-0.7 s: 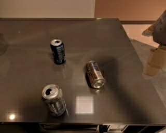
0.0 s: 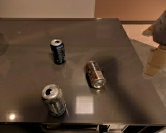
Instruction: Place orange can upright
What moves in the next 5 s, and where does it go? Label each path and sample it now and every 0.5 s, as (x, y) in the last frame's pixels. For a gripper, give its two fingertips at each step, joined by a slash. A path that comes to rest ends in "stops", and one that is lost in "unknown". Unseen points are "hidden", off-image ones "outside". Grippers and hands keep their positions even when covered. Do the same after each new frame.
orange can: (96, 75) (96, 75) (96, 75) (95, 75) (95, 75) (95, 75) (95, 75) (95, 75) (96, 74) (97, 73) (98, 69)
robot gripper: (147, 77)/(143, 34) (132, 75)/(139, 38) (117, 73)/(134, 43) (104, 72)/(130, 47) (97, 71)/(126, 51) (90, 70)/(120, 54) (81, 73)/(113, 57) (80, 75)/(108, 62) (84, 74)/(103, 65) (88, 72)/(100, 65) (89, 68)/(98, 61)

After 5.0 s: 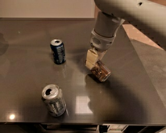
orange can: (98, 69) (100, 63) (102, 59) (104, 55) (106, 54) (109, 55) (110, 57) (111, 59) (110, 61) (110, 62) (111, 63)
robot gripper: (89, 68)/(98, 61) (92, 63)/(99, 55) (95, 59)/(101, 49) (98, 56)/(103, 43) (101, 55)/(107, 41) (105, 56)/(111, 42) (107, 58)/(114, 44) (108, 60)/(115, 46) (108, 62)/(115, 48) (109, 64)/(115, 50) (110, 69)/(118, 47)

